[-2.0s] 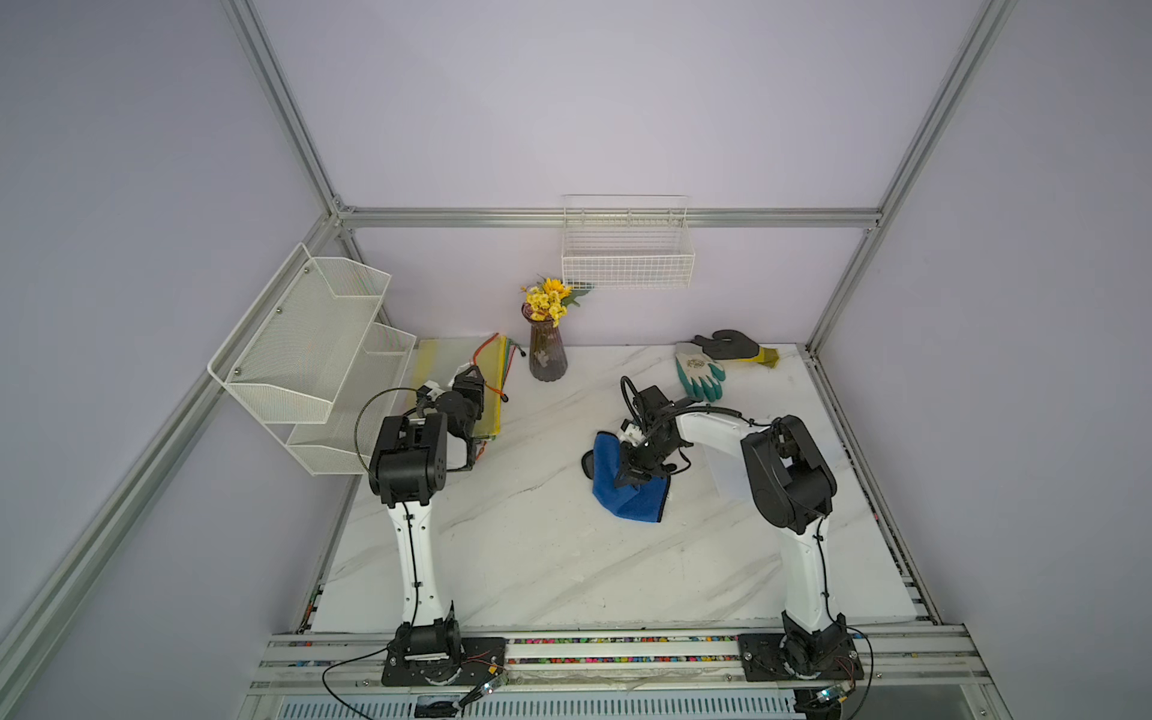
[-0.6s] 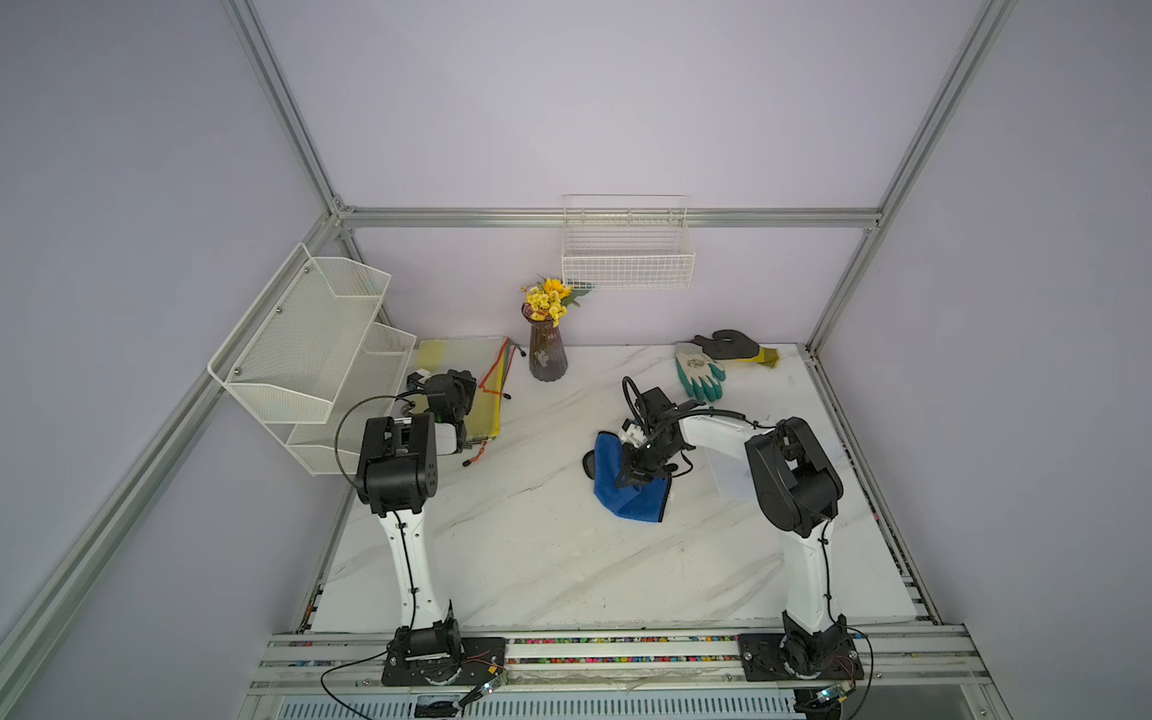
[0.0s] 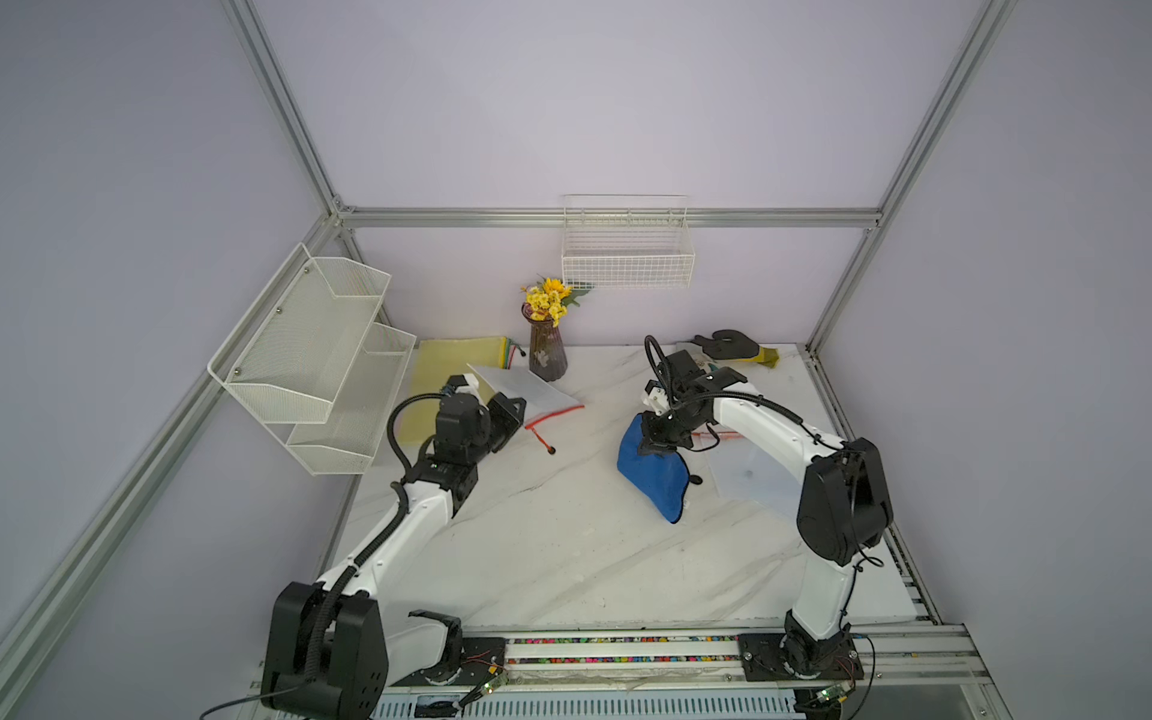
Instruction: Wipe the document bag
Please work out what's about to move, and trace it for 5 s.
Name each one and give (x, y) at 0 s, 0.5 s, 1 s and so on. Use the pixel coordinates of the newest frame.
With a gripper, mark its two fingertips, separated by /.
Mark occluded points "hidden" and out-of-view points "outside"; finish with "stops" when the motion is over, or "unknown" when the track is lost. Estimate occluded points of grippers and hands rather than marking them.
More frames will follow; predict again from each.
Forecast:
blue cloth: (655, 468) (614, 497) (615, 499) (613, 486) (650, 461) (594, 524) (644, 486) (668, 459) (669, 453) (663, 459) (595, 489)
clear document bag with red zipper: (526, 396) (567, 461) (590, 501) (589, 503) (590, 504) (590, 504) (514, 462) (514, 460) (581, 494) (595, 498) (594, 499)
robot's left gripper: (523, 400)/(523, 400) (557, 529)/(557, 528) (560, 526)/(560, 526) (557, 530)/(557, 529) (554, 529)/(554, 529) (554, 528)/(554, 527) (522, 499)/(523, 499) (510, 447)/(511, 447) (616, 516)/(623, 521) (600, 502)/(618, 506) (545, 485)/(549, 484)
robot's right gripper: (639, 452)/(640, 452) (597, 463)/(598, 463) (582, 496)/(583, 496) (567, 477)/(568, 477) (629, 464)/(630, 464) (577, 526)/(578, 526) (667, 457)/(668, 457) (657, 438)/(658, 438) (661, 426)/(662, 426) (654, 432)/(654, 432) (574, 465)/(575, 465)

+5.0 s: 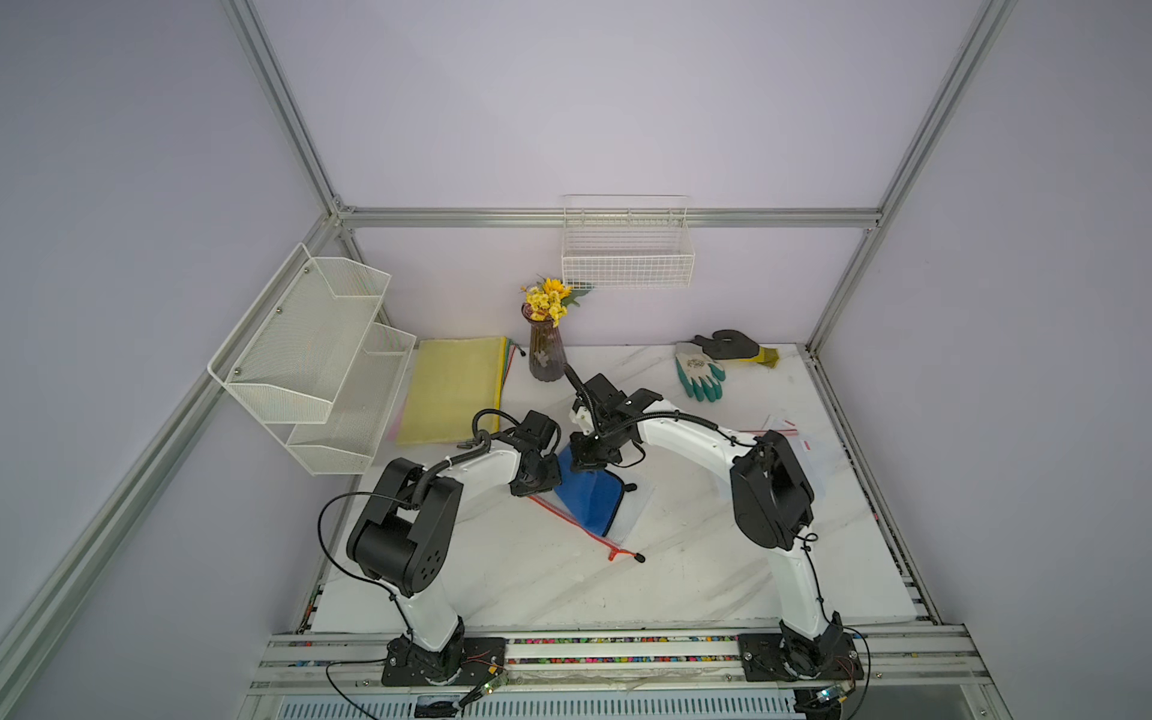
blue cloth: (590, 491) (655, 494) (609, 505) (637, 503) (625, 498) (616, 497) (612, 498) (629, 502) (659, 540) (662, 550) (662, 551)
clear document bag with red zipper: (594, 499) (594, 499) (591, 496) (586, 488) (586, 489) (587, 488) (587, 490) (564, 487) (512, 412) (610, 366) (722, 372)
robot's left gripper: (545, 485)/(549, 484) (547, 489)/(547, 488) (546, 490)/(547, 490) (543, 497)/(544, 497) (527, 514)/(539, 507) (524, 531)/(547, 513) (558, 509)/(570, 495) (546, 509)/(547, 508) (520, 420)/(520, 420) (605, 357)/(606, 356) (711, 363)/(711, 363)
robot's right gripper: (572, 468)/(573, 468) (637, 475)/(638, 475) (572, 505)/(573, 505) (648, 481)/(649, 481) (605, 496)/(605, 496) (608, 496)/(609, 496) (607, 497)/(608, 497) (610, 501)/(610, 500) (649, 539)/(650, 538) (655, 562)/(655, 562) (654, 564)/(655, 563)

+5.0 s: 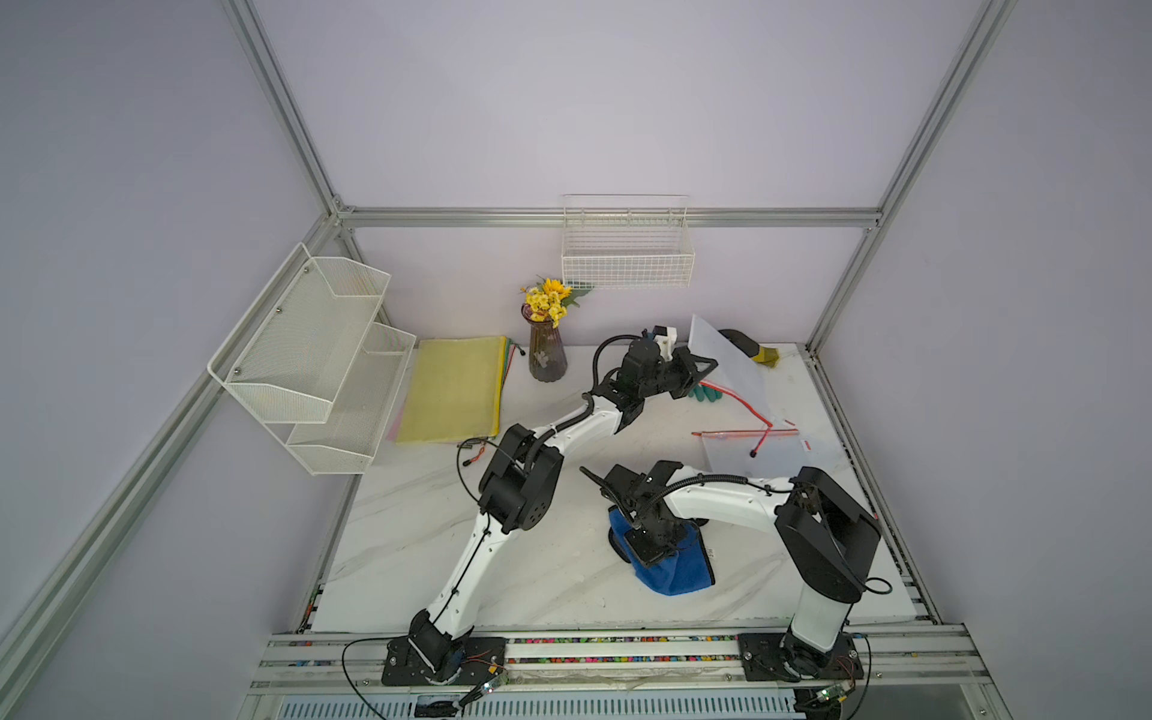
blue cloth: (662, 551) (662, 551) (662, 551) (661, 551) (634, 526) (623, 512) (622, 510) stops
clear document bag with red zipper: (729, 373) (756, 429) stops
robot's left gripper: (717, 364)/(718, 363) (719, 427)/(729, 408) (672, 414)/(699, 397) (549, 401)/(586, 382) (493, 447)/(520, 424) (513, 445)/(525, 414) (494, 437)/(502, 410) (494, 431)/(502, 401) (490, 426)/(496, 391) (495, 430)/(501, 397) (495, 432)/(501, 400)
robot's right gripper: (654, 564)/(655, 563) (654, 564)/(655, 564) (654, 564)/(655, 564) (651, 560)/(651, 560) (624, 530)/(625, 530) (614, 516)/(614, 516) (612, 513)/(613, 513) stops

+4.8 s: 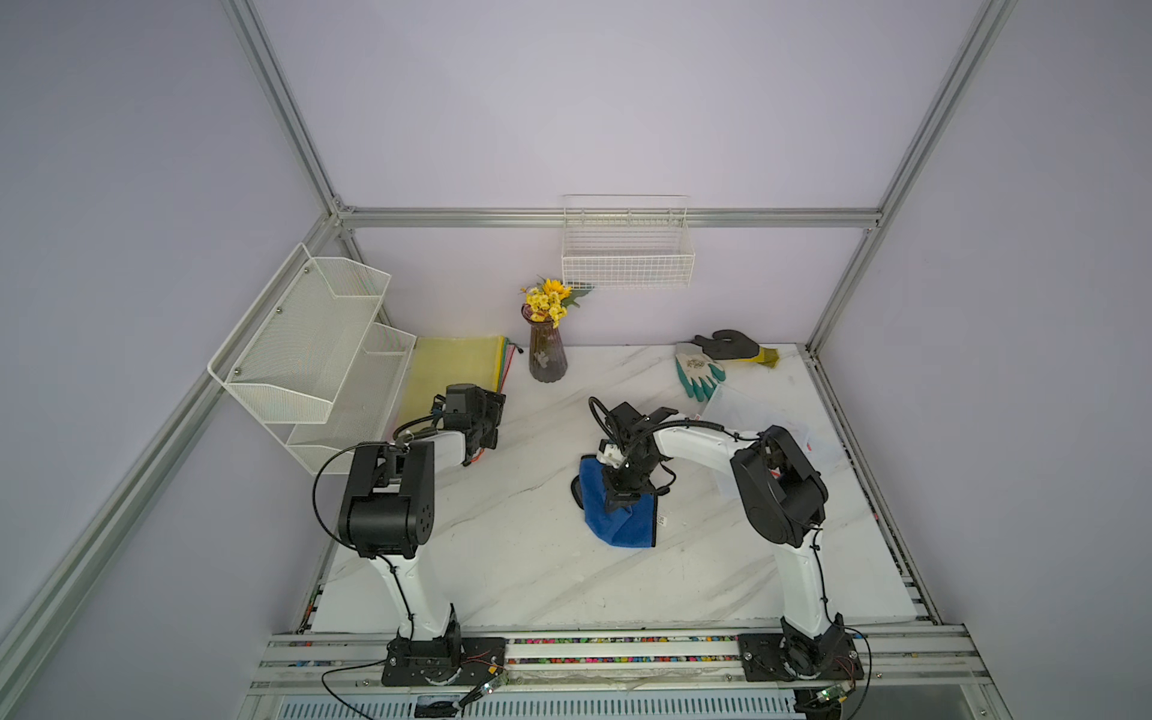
robot's left gripper: (496, 427)/(502, 395) (483, 427)/(490, 396) (481, 436)/(489, 405) (479, 428)/(488, 398) (477, 427)/(485, 397) (480, 434)/(489, 404) (482, 427)/(491, 398) (484, 425)/(494, 396) (498, 428)/(507, 399) (488, 430)/(498, 401) (474, 421)/(485, 391)

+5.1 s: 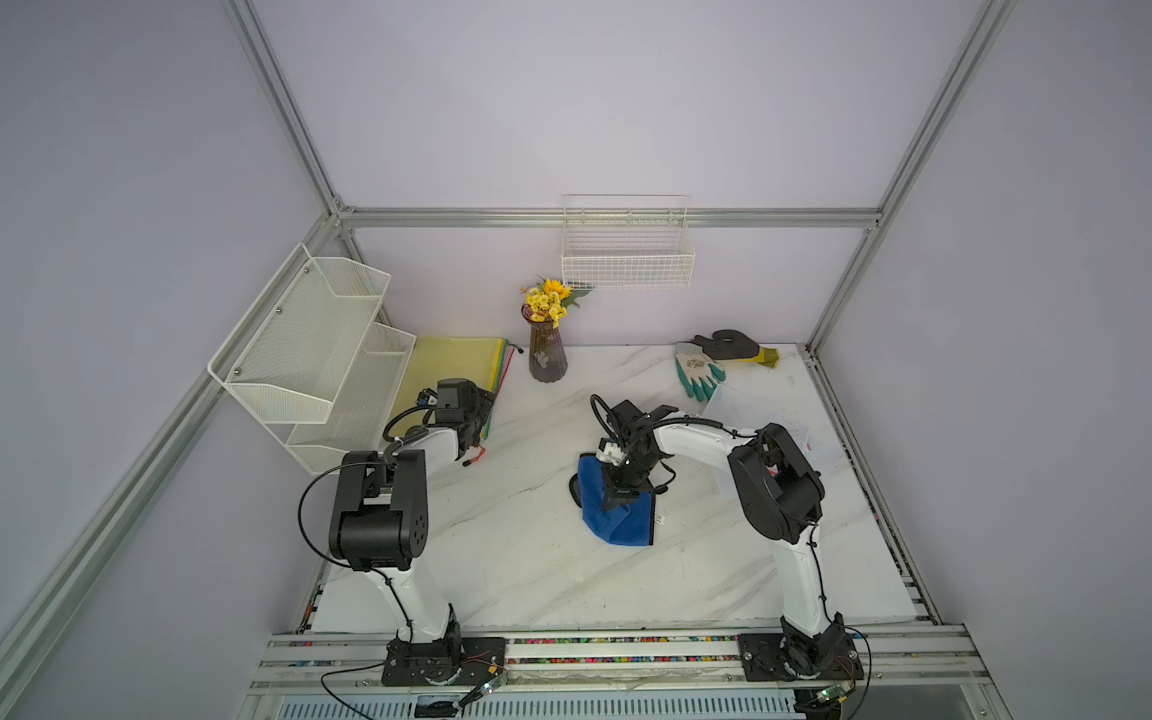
blue cloth: (616, 502) (616, 502) (616, 502) (616, 502) (616, 502) (616, 502) (638, 484) (630, 490) (607, 507) (608, 504) (601, 498)
yellow document bag: (445, 387) (443, 387) (441, 386) (441, 382) (439, 382) (449, 390) (506, 431) (576, 476) (610, 497) stops
robot's left gripper: (475, 423)/(487, 393) (480, 438)/(492, 407) (475, 435)/(486, 404) (473, 431)/(481, 411) (469, 425)/(470, 421) (470, 406)/(470, 405) (516, 468)/(516, 468) (552, 570)/(553, 570) (544, 565)/(575, 552) (560, 524)/(562, 523) (561, 521)/(562, 521)
robot's right gripper: (605, 508)/(606, 508) (605, 508)/(606, 508) (605, 508)/(606, 508) (605, 508)/(606, 508) (605, 508)/(606, 508) (606, 508)/(606, 508) (636, 476)/(637, 476) (590, 462)/(591, 462) (595, 511)/(596, 511) (595, 511)/(596, 511) (603, 503)/(604, 503)

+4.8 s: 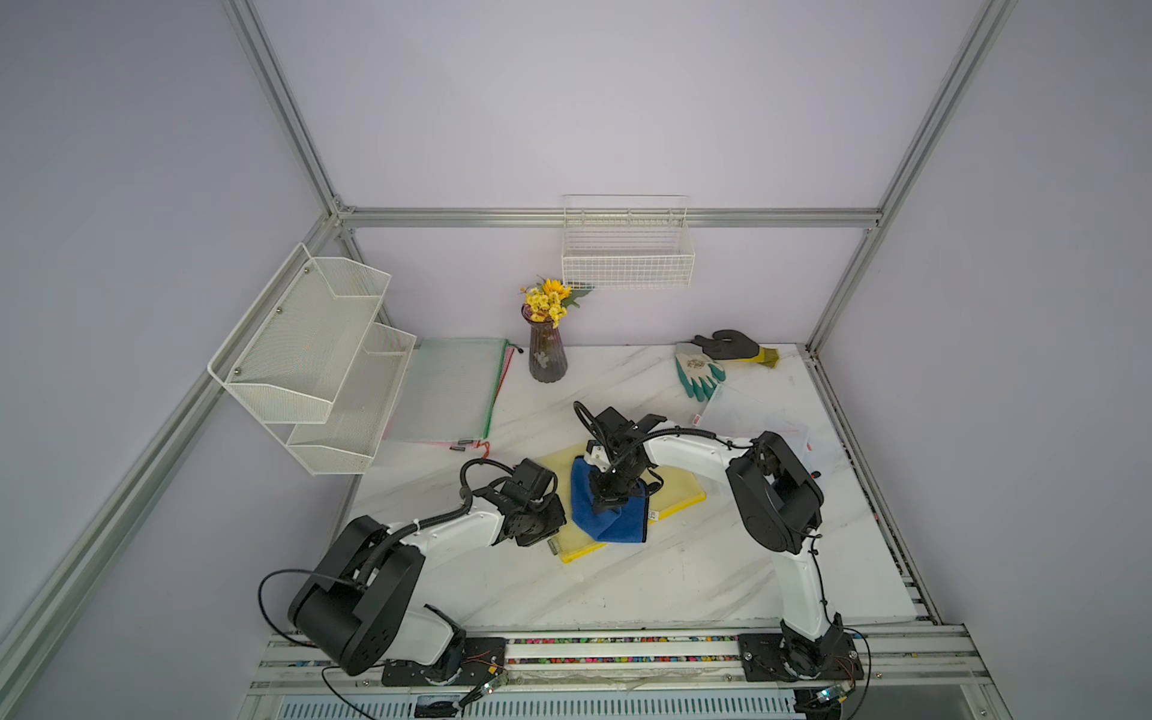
blue cloth: (608, 504) (589, 490) (575, 483) (577, 504) (580, 526) (585, 496) (578, 474) (580, 493) (610, 501) (635, 474) (610, 489)
yellow document bag: (610, 497) (597, 492) (587, 488) stops
robot's left gripper: (558, 524)/(559, 524) (564, 521)/(564, 520) (544, 544)/(545, 544) (539, 552)/(539, 552) stops
robot's right gripper: (596, 510)/(597, 510) (636, 479)/(636, 479) (546, 494)/(547, 494) (619, 439)/(620, 439) (569, 535)/(570, 535) (625, 460)/(626, 460) (528, 505)/(528, 505) (606, 445)/(607, 445) (573, 524)/(573, 524) (627, 454)/(628, 454) (606, 485)/(606, 484)

